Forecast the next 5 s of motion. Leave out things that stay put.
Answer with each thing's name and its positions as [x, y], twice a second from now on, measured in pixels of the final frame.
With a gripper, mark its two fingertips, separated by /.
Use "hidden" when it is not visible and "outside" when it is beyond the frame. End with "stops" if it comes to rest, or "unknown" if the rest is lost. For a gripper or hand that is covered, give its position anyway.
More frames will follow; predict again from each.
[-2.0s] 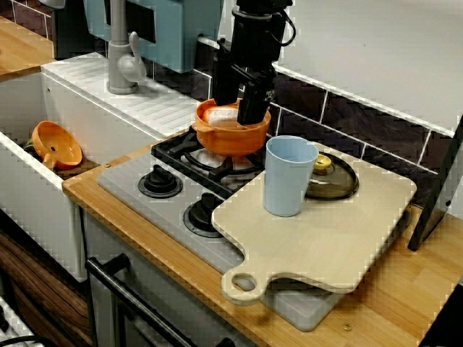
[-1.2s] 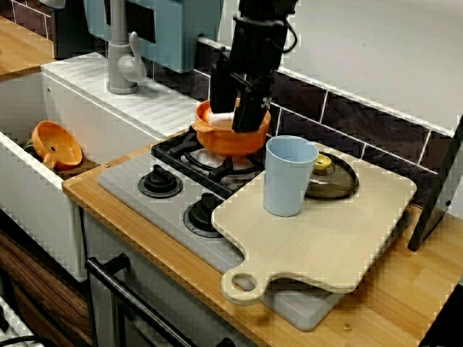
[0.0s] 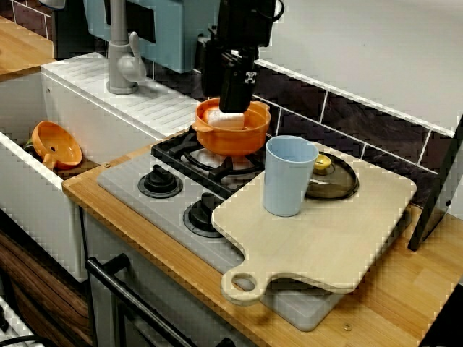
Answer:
black robot gripper: [212, 94]/[231, 111] [195, 111]/[218, 131] [185, 146]/[214, 172] [178, 160]/[209, 187] [179, 171]/[208, 198] [182, 180]/[210, 208] [189, 175]/[222, 199] [192, 177]/[226, 197] [205, 192]/[238, 213] [221, 195]/[256, 217] [241, 178]/[277, 200]

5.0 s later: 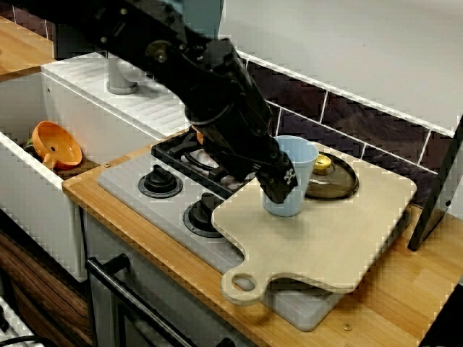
light blue cup: [289, 176] [289, 173] [288, 171] [288, 171] [289, 169] [290, 167] [287, 166] [283, 168] stops
black robot gripper: [241, 178]/[277, 200] [252, 169]/[288, 191] [252, 171]/[288, 191] [250, 171]/[287, 191] [254, 164]/[292, 184] [256, 158]/[294, 176] [250, 154]/[288, 169] [236, 145]/[272, 158] [218, 128]/[254, 138] [224, 118]/[259, 127] [237, 118]/[272, 130]

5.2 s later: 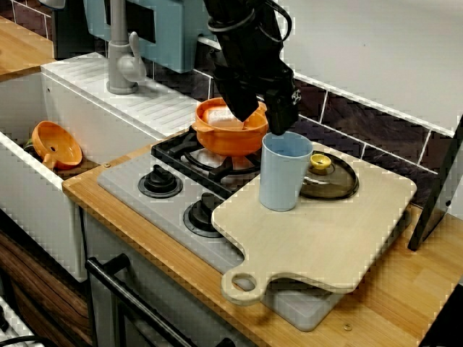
light blue cup: [284, 171] [284, 171] [284, 171] [284, 171] [283, 168] [275, 158] [264, 145] [259, 120] [259, 90] [259, 83] [256, 84]
black robot gripper: [242, 119]/[278, 133] [244, 126]/[279, 141] [248, 131]/[283, 146] [249, 136]/[284, 151] [253, 144]/[277, 155] [253, 140]/[265, 145] [244, 124]/[255, 129] [239, 99]/[251, 103] [239, 68]/[250, 73] [239, 63]/[249, 68] [238, 65]/[246, 72]

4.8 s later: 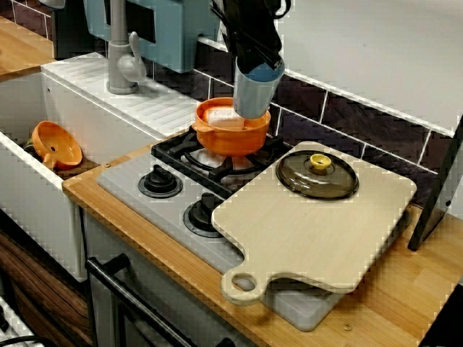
light blue cup: [257, 84] [254, 82] [250, 74] [245, 67] [239, 67] [237, 67] [235, 68] [232, 76] [228, 83] [225, 89] [225, 85]
black robot gripper: [239, 65]/[247, 72] [237, 65]/[244, 70] [233, 58]/[239, 64] [228, 52]/[235, 57] [222, 53]/[229, 57] [221, 53]/[227, 58] [221, 55]/[227, 59] [219, 63]/[225, 67] [216, 72]/[222, 76] [214, 77]/[220, 81] [211, 71]/[217, 75]

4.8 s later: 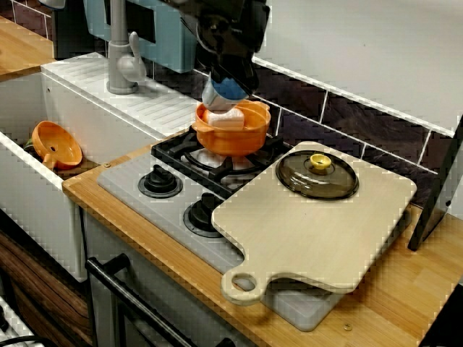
light blue cup: [224, 90] [225, 77] [229, 58] [233, 51] [234, 59] [234, 75] [237, 99] [246, 126] [258, 150] [269, 174] [284, 198]
black robot gripper: [212, 77]/[218, 82] [209, 61]/[215, 66] [211, 40]/[220, 45] [214, 32]/[224, 36] [216, 40]/[227, 43] [215, 54]/[228, 59] [217, 76]/[229, 83] [227, 101]/[239, 108] [239, 123]/[251, 131] [250, 145]/[263, 154] [265, 169]/[279, 180]

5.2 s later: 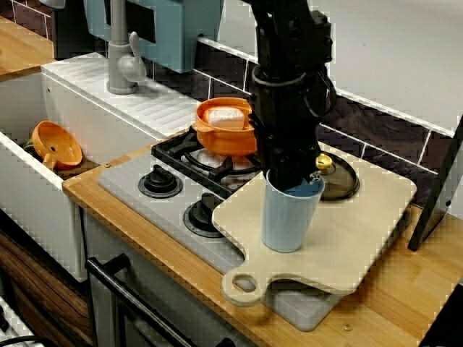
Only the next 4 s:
black robot gripper: [271, 179]/[285, 190] [263, 175]/[292, 193] [256, 151]/[284, 168] [248, 127]/[277, 143] [241, 103]/[270, 118] [267, 115]/[299, 132] [286, 129]/[319, 148] [295, 139]/[329, 158] [305, 148]/[338, 168]

